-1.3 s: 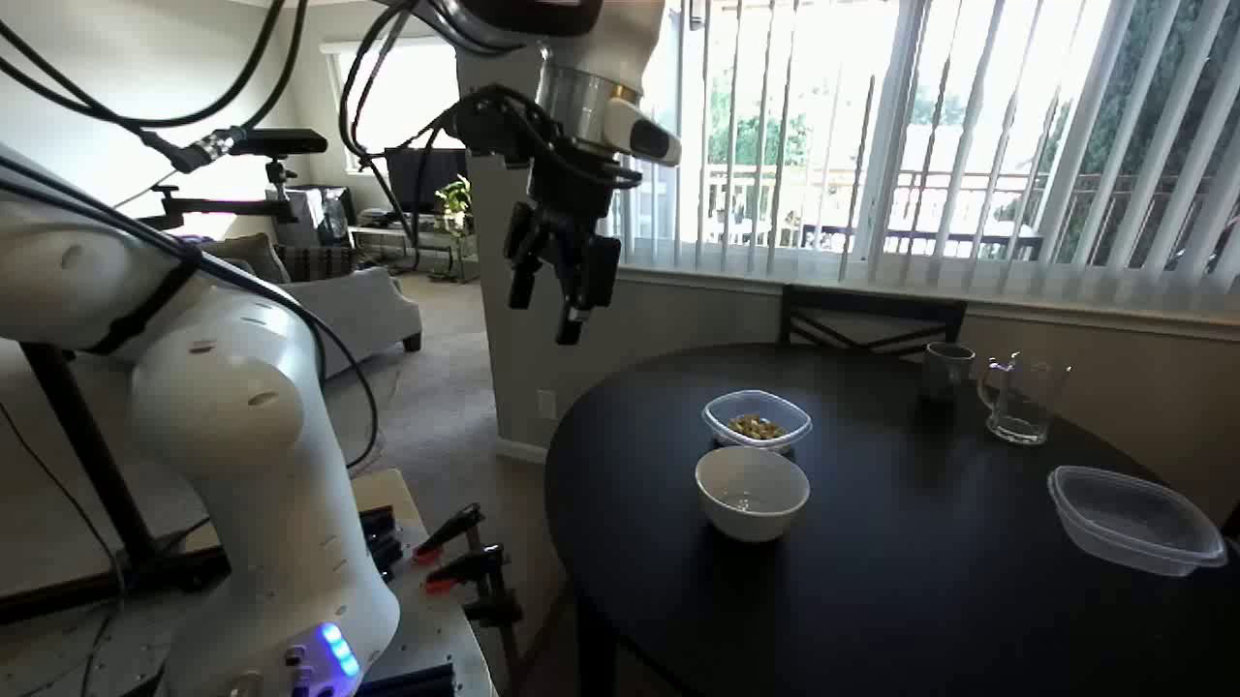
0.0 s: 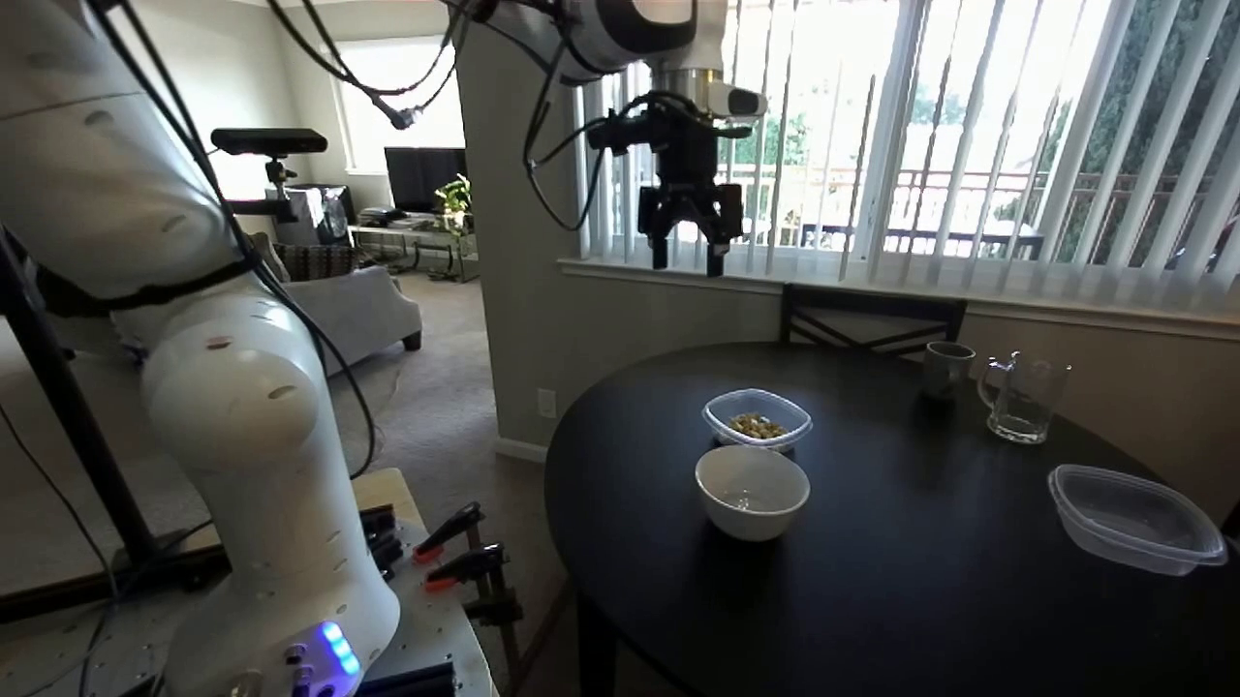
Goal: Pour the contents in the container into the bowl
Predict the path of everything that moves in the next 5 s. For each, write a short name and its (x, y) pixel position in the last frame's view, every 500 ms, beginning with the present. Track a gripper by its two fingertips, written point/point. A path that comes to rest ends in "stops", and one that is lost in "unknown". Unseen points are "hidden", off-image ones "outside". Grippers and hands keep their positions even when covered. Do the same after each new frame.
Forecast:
clear plastic container: (756, 422) (756, 422) (756, 422) (756, 422) (756, 422) (756, 422) (754, 417) (755, 418) (759, 419) (779, 405) (790, 397)
brown snack pieces: (756, 428) (756, 428) (756, 428) (756, 428) (756, 428) (756, 428) (753, 423) (756, 423) (763, 425) (781, 413) (790, 410)
gripper: (710, 275)/(661, 269) (752, 338)/(703, 330) (750, 336)/(701, 328) (742, 379)/(702, 363) (786, 394)/(746, 378) (799, 426)/(760, 409) (793, 440)/(773, 431) (795, 442)/(789, 439) (797, 435)/(793, 434) (813, 405)/(810, 404) (801, 354)/(799, 354)

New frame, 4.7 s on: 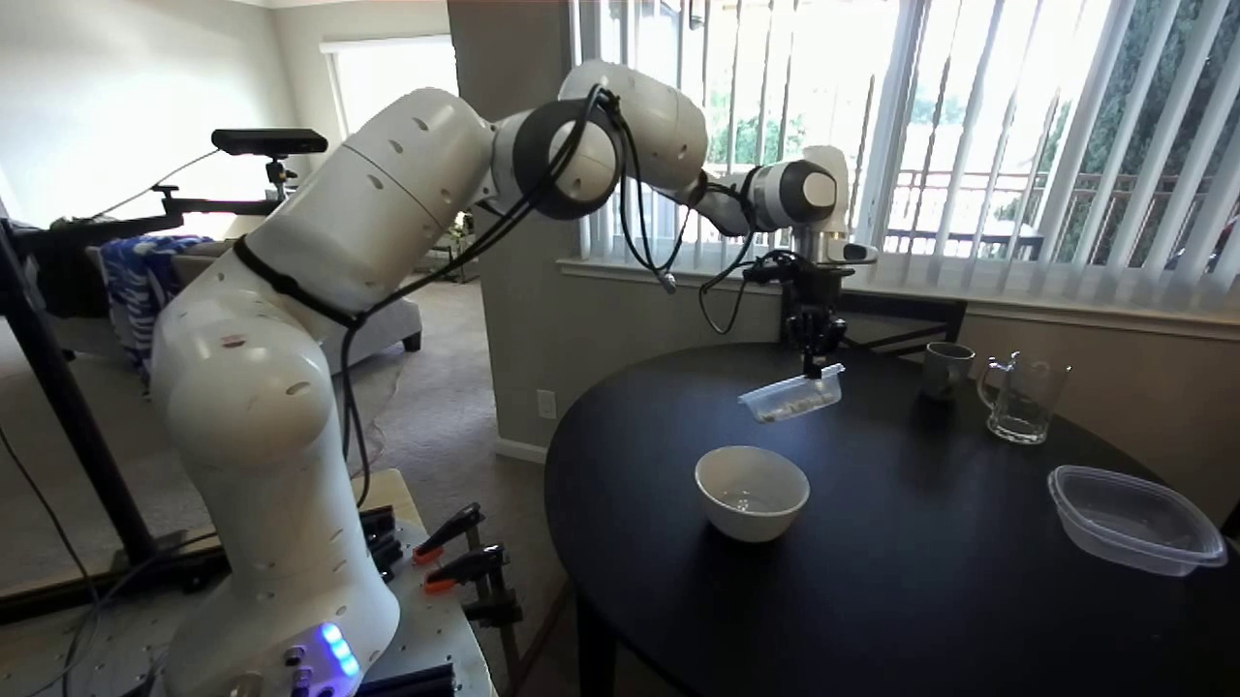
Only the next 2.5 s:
brown snack pieces: (792, 405) (789, 415) (785, 426) (788, 434) (783, 453) (773, 472)
gripper: (815, 380)/(812, 380) (789, 346)/(787, 347) (786, 358)/(785, 360) (786, 356)/(786, 359) (786, 340)/(787, 344) (778, 354)/(779, 359)

